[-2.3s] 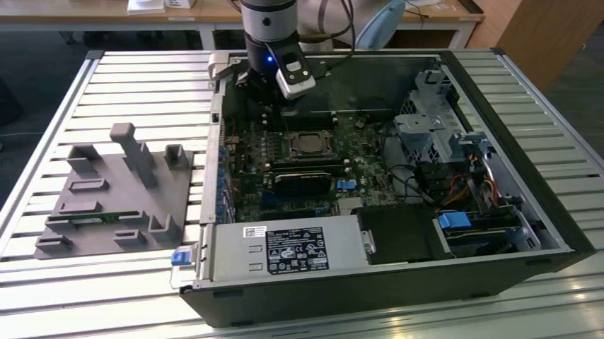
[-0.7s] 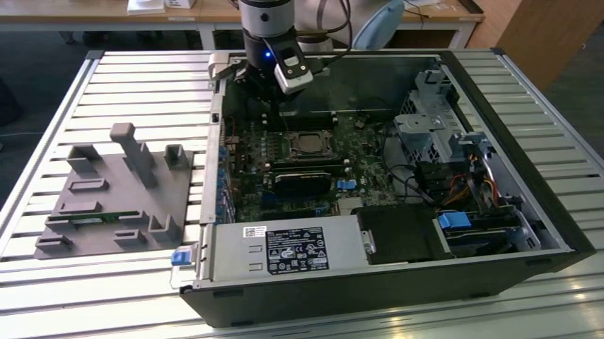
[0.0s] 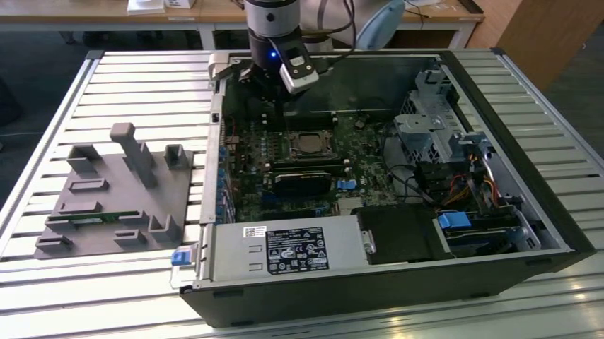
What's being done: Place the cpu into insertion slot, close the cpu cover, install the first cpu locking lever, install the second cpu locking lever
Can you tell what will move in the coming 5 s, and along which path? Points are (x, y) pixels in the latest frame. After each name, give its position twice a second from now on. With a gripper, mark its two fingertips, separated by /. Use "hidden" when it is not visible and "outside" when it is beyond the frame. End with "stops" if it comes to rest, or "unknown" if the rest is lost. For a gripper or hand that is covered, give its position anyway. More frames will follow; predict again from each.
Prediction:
metal cpu locking lever: (288, 121) (300, 124) (305, 125) stops
gripper: (280, 114)/(280, 114) (284, 114)/(284, 114) (299, 114)/(298, 114) (299, 114)/(298, 114) (299, 115)/(299, 115) (302, 116)/(302, 116) (303, 118)/(302, 118) (304, 119)/(304, 119) stops

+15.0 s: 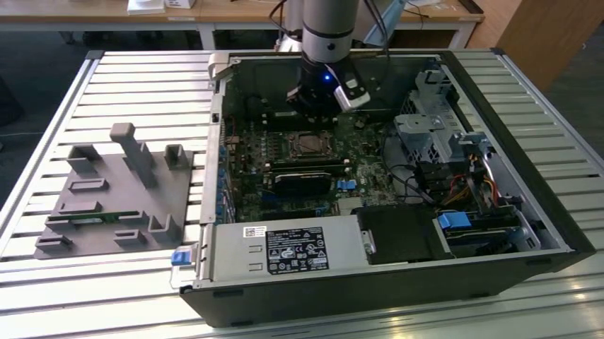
gripper: (317, 129)/(316, 129) (317, 130)/(317, 130) (318, 133)/(317, 133) (318, 131)/(318, 131) (319, 125)/(318, 125) (319, 128)/(319, 128) (320, 131)/(319, 131) (318, 133)/(318, 133) (319, 137)/(319, 137) (320, 143)/(320, 143) (319, 146)/(319, 146)

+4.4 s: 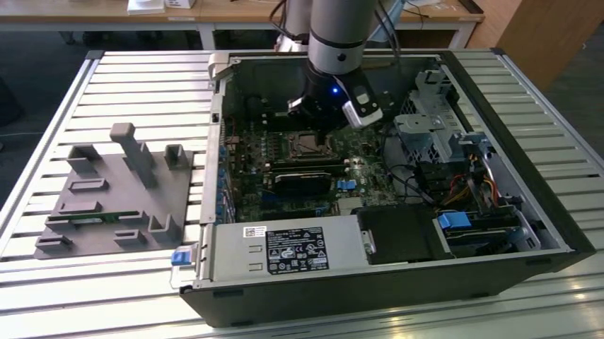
gripper: (320, 142)/(319, 142) (320, 146)/(319, 146) (314, 149)/(314, 149) (307, 150)/(307, 150) (307, 152)/(306, 152) (306, 152)/(306, 152) (304, 152)/(304, 152) (303, 154)/(302, 154) (302, 155)/(301, 155) stops

